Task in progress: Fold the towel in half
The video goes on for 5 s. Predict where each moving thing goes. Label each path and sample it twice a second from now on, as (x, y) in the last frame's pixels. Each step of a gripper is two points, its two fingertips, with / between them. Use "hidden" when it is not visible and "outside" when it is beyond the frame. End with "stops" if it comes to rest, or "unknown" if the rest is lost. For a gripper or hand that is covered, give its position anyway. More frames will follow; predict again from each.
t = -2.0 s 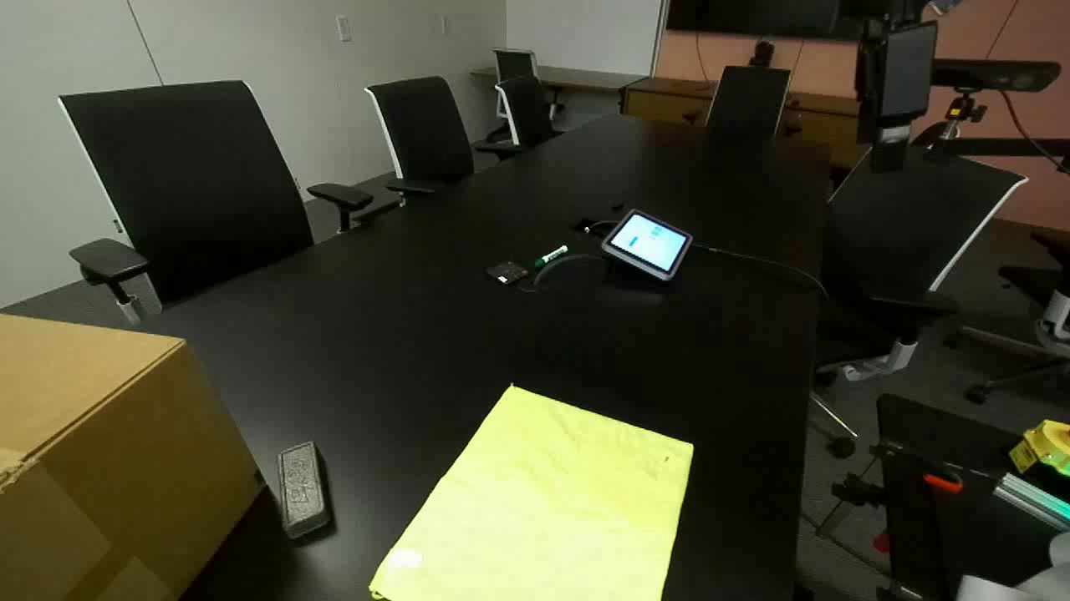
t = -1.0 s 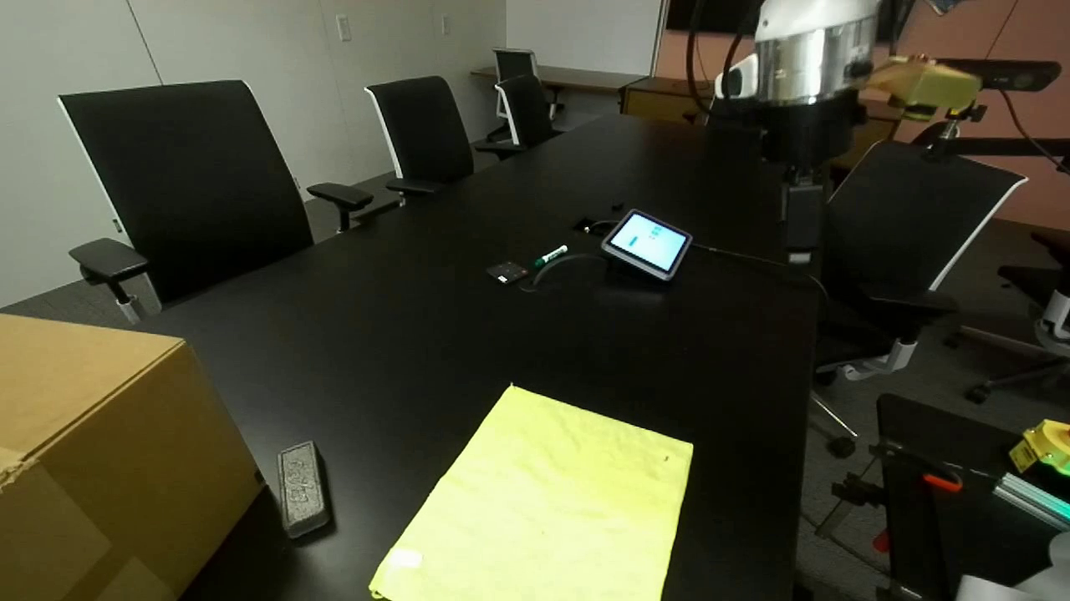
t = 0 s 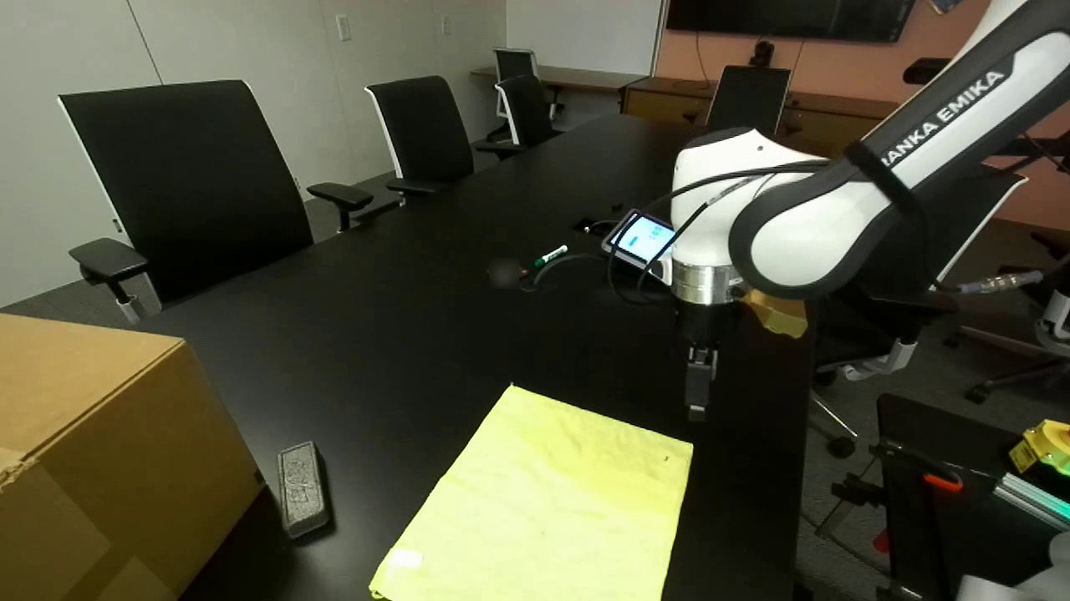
yellow towel: (545, 514) (545, 514) (545, 514) (545, 514) (545, 514) (550, 513) (556, 513) (568, 506) (571, 494) (567, 495) (564, 505)
gripper: (706, 378)/(699, 416) (680, 393)/(669, 429) (655, 401)/(644, 437) (649, 406)/(639, 442) (649, 412)/(639, 449) (653, 430)/(645, 459) (662, 448)/(660, 455) (678, 440)/(678, 445) (660, 393)/(660, 394) (625, 371)/(625, 373) (617, 420)/(617, 424)

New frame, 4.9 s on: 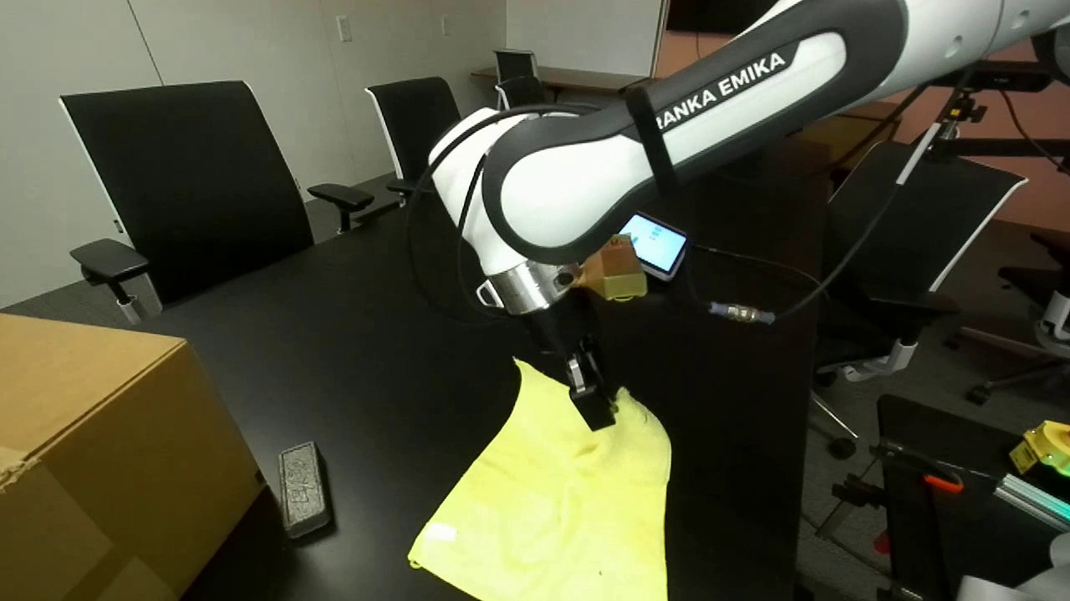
yellow towel: (565, 501) (558, 529) (548, 548) hidden hidden (538, 549) stops
gripper: (615, 413)/(615, 416) (627, 456)/(629, 460) (628, 504)/(632, 509) (591, 550)/(596, 556) (539, 506)/(569, 554) (526, 419)/(560, 484) (533, 402)/(546, 456) (519, 442)/(509, 498) (514, 464)/(492, 517) (489, 461)/(462, 512) (528, 472)/(508, 526)

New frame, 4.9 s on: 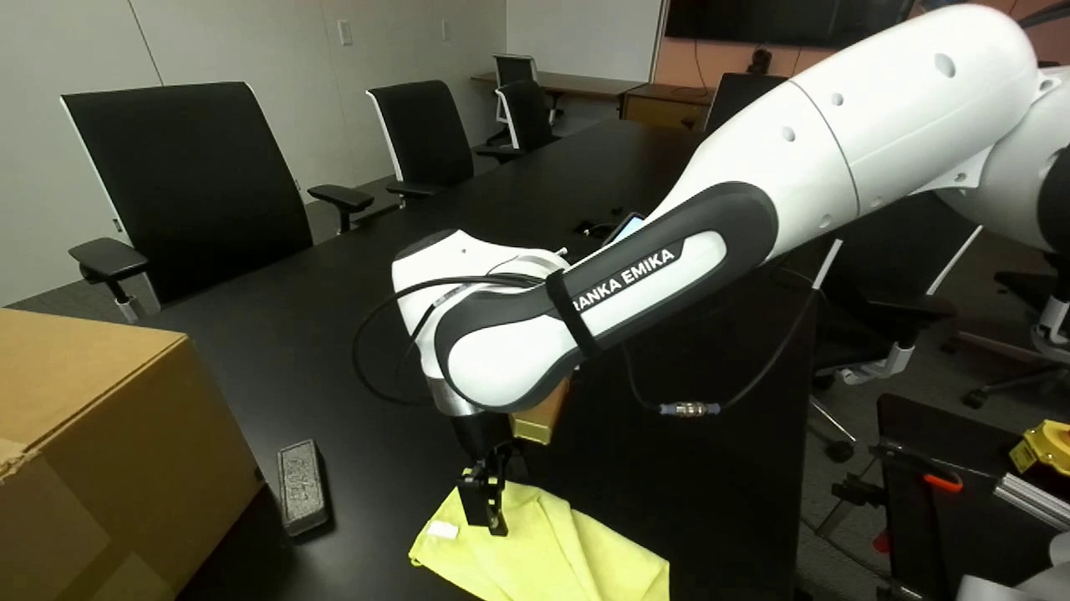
gripper: (522, 472)/(502, 526) (551, 468)/(534, 522) (553, 466)/(535, 520) (547, 471)/(529, 526) (542, 480)/(525, 537) (540, 484)/(523, 543) (536, 495)/(519, 555) (531, 496)/(514, 556) (532, 505)/(517, 568) (544, 520)/(530, 585) (538, 517)/(523, 581)

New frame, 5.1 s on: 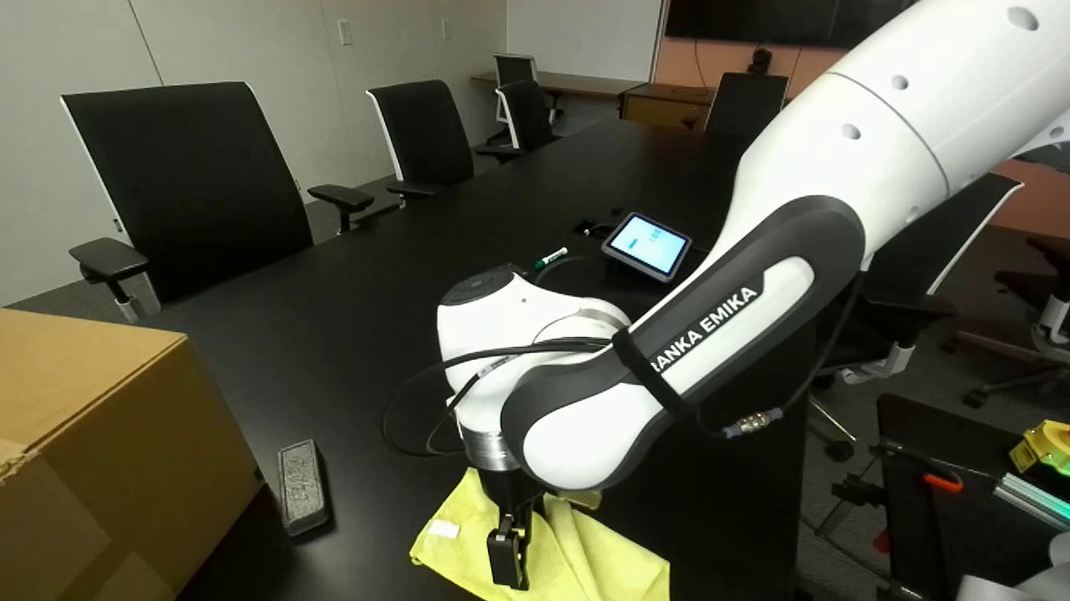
gripper: (537, 515)/(521, 579) (539, 521)/(527, 575) (534, 539)/(530, 557) (530, 536)/(529, 541) (514, 531)/(513, 535) (492, 533)/(491, 537) (466, 526)/(465, 531) (450, 519)/(449, 524) (449, 530)/(449, 535) (448, 505)/(441, 546) (455, 457)/(439, 530)

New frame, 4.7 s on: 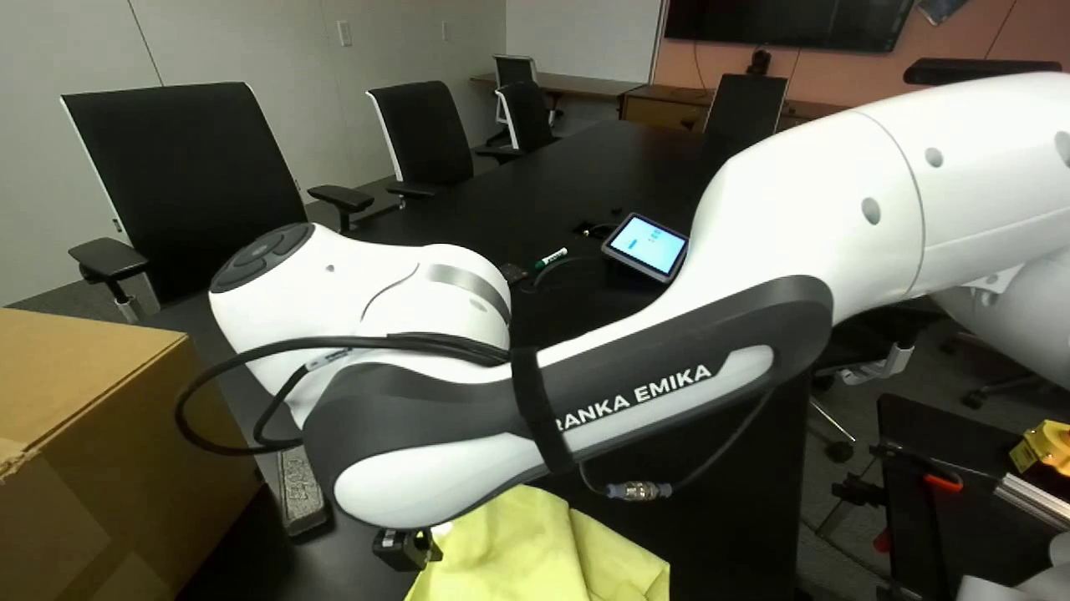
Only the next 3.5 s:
gripper: (447, 486)/(436, 546) (468, 431)/(452, 495) (507, 376)/(492, 425) (557, 328)/(544, 370) (618, 302)/(606, 341) (696, 285)/(689, 322) (801, 283)/(807, 323) (818, 272)/(821, 313)

